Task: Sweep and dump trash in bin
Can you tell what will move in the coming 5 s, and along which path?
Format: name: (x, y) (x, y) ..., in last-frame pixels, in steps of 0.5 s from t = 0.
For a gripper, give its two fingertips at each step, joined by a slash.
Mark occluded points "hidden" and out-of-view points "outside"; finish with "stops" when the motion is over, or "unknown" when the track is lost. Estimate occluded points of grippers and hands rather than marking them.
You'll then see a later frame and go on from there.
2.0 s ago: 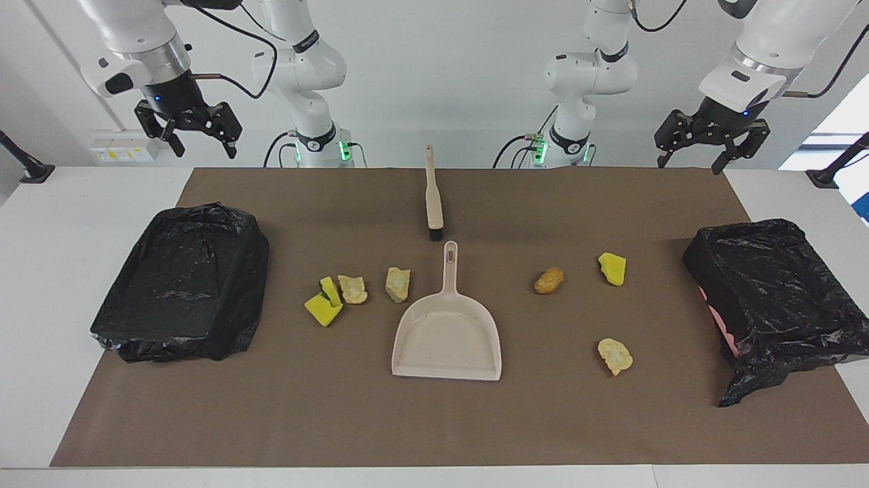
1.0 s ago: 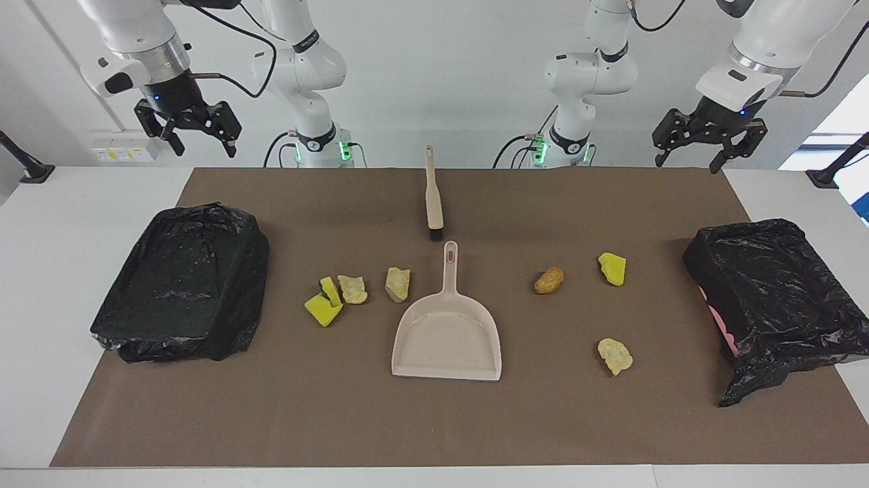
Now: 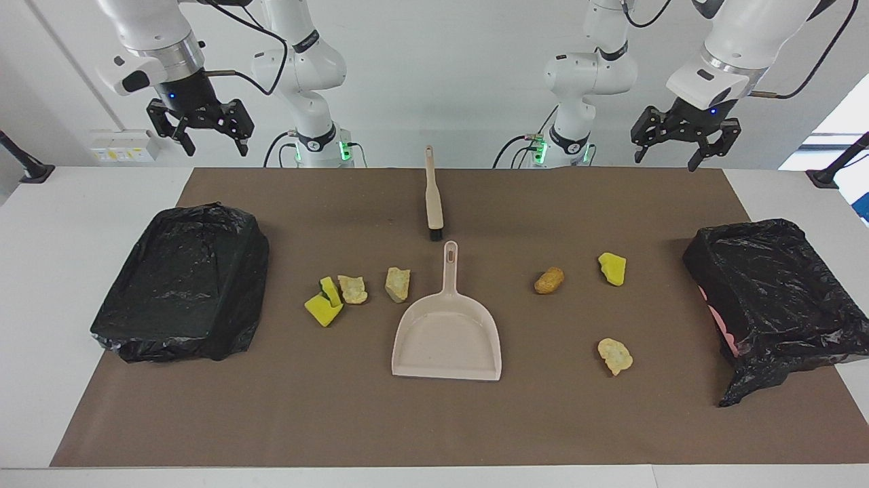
beige hand brush: (433, 198) (433, 198) (433, 198) (433, 198) (433, 198) (433, 198) (433, 198) (430, 198) (429, 201) (456, 205) (515, 216)
robot's left gripper: (641, 160)/(691, 167) (605, 164)/(653, 171) (540, 169)/(583, 176) (488, 169)/(528, 174) (446, 175)/(482, 179) (417, 169)/(449, 173) (414, 167)/(445, 172) (418, 168)/(441, 170) (423, 171)/(432, 172) (450, 171)/(459, 171) (504, 178)/(514, 177)
robot's right gripper: (194, 153)/(243, 154) (178, 151)/(226, 154) (165, 149)/(213, 153) (175, 149)/(224, 151) (188, 134)/(237, 134) (188, 142)/(237, 143) (191, 142)/(239, 142) (192, 142)/(240, 142) stops

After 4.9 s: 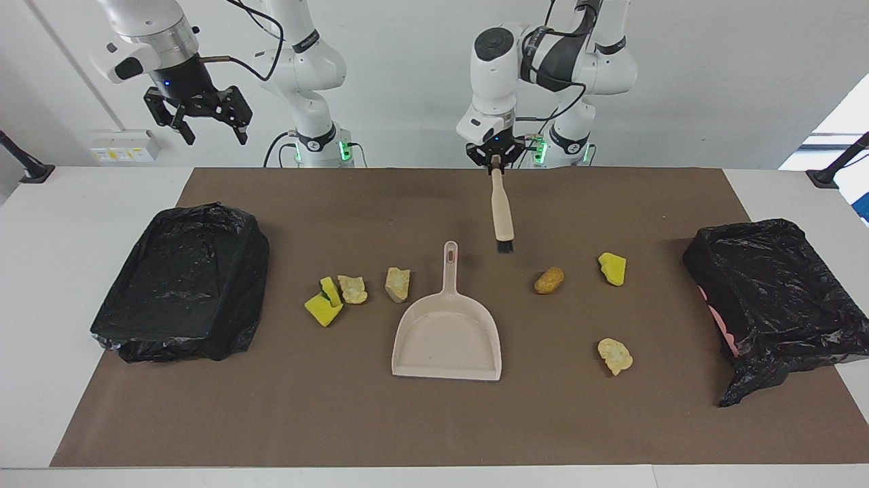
beige dustpan: (447, 329) (447, 329) (447, 329) (447, 329) (447, 329) (437, 330) (440, 320) (450, 299) (460, 280) (473, 270) (475, 270)
beige hand brush: (501, 209) (555, 238) (600, 281) (639, 321) (659, 341) (652, 329) (637, 302) (636, 281) (644, 262) (646, 247) (610, 258)
yellow sponge piece: (612, 268) (612, 268) (612, 268) (612, 268) (612, 268) (612, 268) (612, 268) (612, 268) (612, 268) (612, 268) (592, 281)
pale oval bread piece: (615, 355) (615, 355) (615, 355) (615, 355) (615, 355) (607, 349) (592, 337) stops
robot's left gripper: (489, 173)/(499, 173) (542, 201)/(553, 201) (601, 236)/(613, 238) (645, 282)/(658, 286) (674, 302)/(686, 308) (677, 293)/(688, 300) (659, 264)/(669, 271) (651, 239)/(662, 244) (640, 222)/(651, 223) (625, 213)/(634, 210) (586, 225)/(595, 222)
robot's right gripper: (194, 142)/(243, 142) (261, 177)/(308, 178) (375, 245)/(416, 253) (436, 263)/(473, 271) (429, 267)/(466, 273) (440, 268)/(455, 270) (436, 263)/(449, 263) (414, 228)/(427, 222) (394, 242)/(401, 231) (419, 252)/(423, 241) (420, 252)/(424, 242)

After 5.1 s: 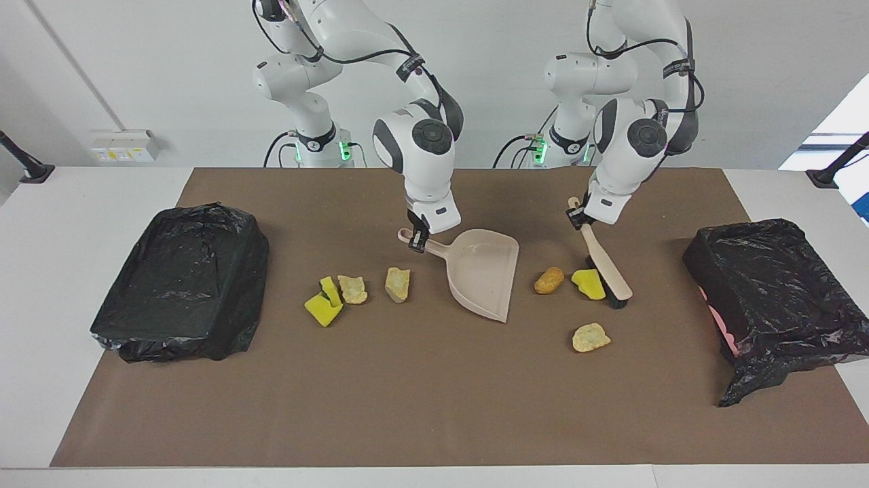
beige dustpan: (475, 270) (475, 270) (475, 270) (475, 270) (475, 270) (475, 270) (475, 270) (475, 270) (475, 270) (457, 273) (419, 278)
beige hand brush: (603, 260) (544, 256) (518, 249) (546, 271) (605, 317) (616, 327) (573, 304) (526, 281) (531, 258) (531, 235) (503, 207)
brown potato: (549, 281) (504, 267) (483, 258) (482, 259) (482, 259) (482, 259) (482, 259) (481, 255) (481, 252) (465, 254) (429, 258)
yellow sponge piece: (588, 283) (527, 281) (501, 277) (502, 277) (502, 277) (502, 277) (502, 277) (499, 273) (497, 271) (480, 276) (444, 283)
pale oval bread piece: (591, 338) (591, 338) (591, 338) (591, 338) (591, 338) (584, 337) (546, 322) (496, 305) (481, 302) (459, 308) (414, 313)
robot's left gripper: (578, 228)/(587, 225) (527, 222)/(537, 222) (507, 211)/(517, 211) (544, 226)/(555, 228) (613, 274)/(625, 277) (636, 288)/(648, 291) (588, 261)/(598, 265) (522, 237)/(532, 241) (530, 220)/(541, 223) (528, 194)/(538, 194) (491, 172)/(500, 171)
robot's right gripper: (420, 252)/(424, 242) (420, 252)/(424, 242) (420, 252)/(424, 242) (420, 252)/(424, 241) (420, 251)/(425, 241) (420, 251)/(425, 241) (420, 251)/(424, 241) (420, 251)/(424, 241) (420, 251)/(424, 241) (410, 250)/(415, 240) (357, 244)/(365, 233)

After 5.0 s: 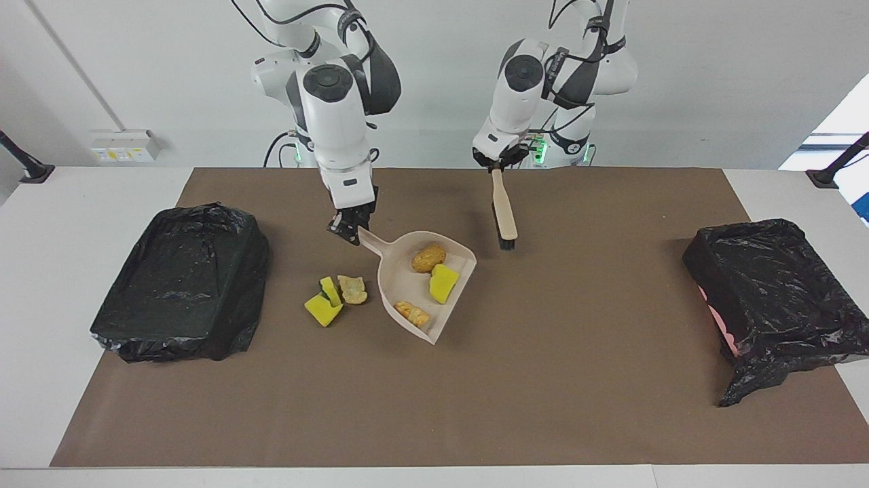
beige dustpan: (418, 278) (307, 271) (185, 257) (152, 250) (141, 245) (140, 238) (156, 210) (222, 215) (294, 252) (356, 289) (401, 320)
beige hand brush: (502, 206) (479, 198) (477, 199) stops
brown potato: (428, 258) (324, 248) (206, 234) (184, 231) (188, 232) (198, 236) stops
yellow sponge piece: (443, 283) (331, 277) (208, 263) (181, 258) (181, 258) (188, 261) (192, 262) (180, 266) stops
pale oval bread piece: (413, 313) (285, 308) (155, 290) (145, 282) (164, 281) (187, 298) stops
robot's left gripper: (490, 171)/(499, 171) (466, 169)/(475, 168) (465, 171)/(474, 170) (464, 171)/(477, 171) (450, 168)/(482, 170) (501, 192)/(538, 197) (577, 219)/(621, 226) (646, 184)/(698, 192) (661, 174)/(713, 182) (658, 170)/(710, 178) (650, 171)/(701, 180)
robot's right gripper: (355, 244)/(363, 233) (242, 227)/(254, 216) (114, 210)/(128, 200) (57, 207)/(70, 197) (66, 209)/(74, 197) (69, 208)/(73, 195) (90, 174)/(95, 160) (167, 159)/(175, 148) (237, 187)/(250, 180) (322, 219)/(337, 216) (386, 249)/(401, 248)

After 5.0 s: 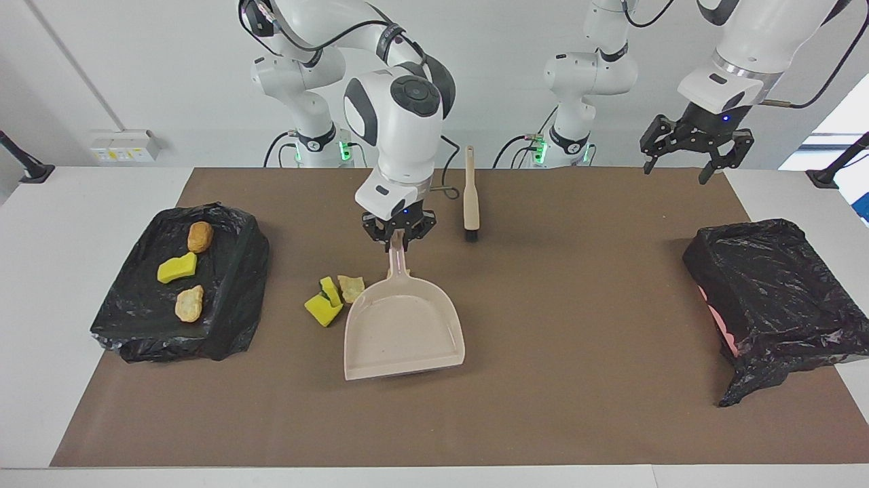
beige dustpan: (402, 321) (447, 346) (481, 348) stops
beige hand brush: (471, 199) (471, 199) (471, 199) (471, 199) (471, 199) (471, 199) (471, 199) (471, 199) (471, 199) (467, 200) (436, 205)
robot's left gripper: (650, 171)/(701, 180) (649, 169)/(701, 178) (650, 169)/(701, 178) (653, 192)/(705, 200) (644, 209)/(696, 219) (601, 247)/(651, 256) (534, 280)/(580, 286) (483, 286)/(524, 291) (470, 292)/(507, 295) (471, 292)/(492, 294) (481, 291)/(494, 292)
robot's right gripper: (388, 249)/(403, 249) (442, 277)/(456, 277) (470, 284)/(484, 284) (473, 285)/(487, 285) (463, 262)/(502, 261) (447, 186)/(488, 183) (452, 160)/(485, 158) (450, 165)/(480, 164) (457, 170)/(477, 169) (466, 172)/(475, 171) (434, 169)/(443, 169)

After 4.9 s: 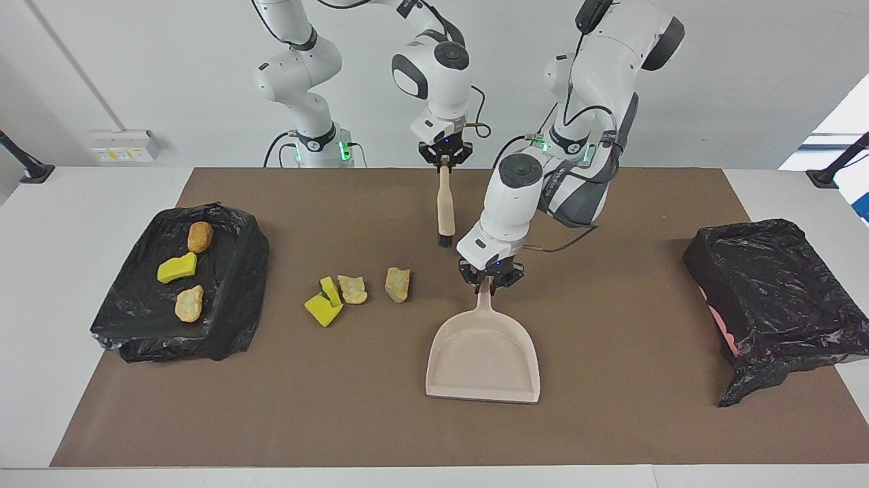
beige dustpan: (482, 350) (490, 328) (492, 308) (482, 289) (471, 278) (467, 273) (467, 271) (476, 271) (489, 271) (534, 269) (617, 266)
beige hand brush: (445, 203) (371, 221) (309, 250) (288, 280) (318, 278) (382, 262) (440, 244) (431, 229) (424, 211) (448, 198) (448, 200)
yellow sponge piece: (322, 309) (322, 309) (322, 309) (322, 309) (346, 304) (404, 286) (462, 278) (457, 297) (467, 298) (513, 296) (610, 296)
yellow and green sponge piece: (330, 290) (330, 290) (330, 290) (330, 290) (347, 284) (398, 266) (461, 259) (474, 289) (487, 293) (534, 291) (630, 286)
pale bread chunk: (353, 289) (353, 289) (353, 289) (353, 289) (367, 283) (413, 262) (458, 250) (457, 271) (468, 270) (511, 266) (595, 265)
pale bread chunk: (398, 283) (398, 283) (398, 283) (398, 283) (398, 283) (435, 271) (477, 259) (476, 260) (492, 263) (536, 261) (617, 255)
robot's left gripper: (479, 292)/(491, 293) (515, 273)/(527, 278) (535, 262)/(543, 271) (529, 252)/(534, 262) (518, 245)/(523, 254) (515, 245)/(520, 254) (516, 243)/(520, 252) (523, 248)/(527, 258) (538, 256)/(541, 267) (588, 257)/(591, 268) (682, 238)/(690, 249)
robot's right gripper: (440, 171)/(449, 172) (371, 169)/(381, 169) (286, 210)/(297, 209) (266, 246)/(276, 245) (300, 240)/(310, 239) (370, 226)/(379, 225) (434, 207)/(443, 206) (425, 186)/(435, 185) (411, 168)/(421, 168) (443, 161)/(452, 162) (449, 169)/(458, 169)

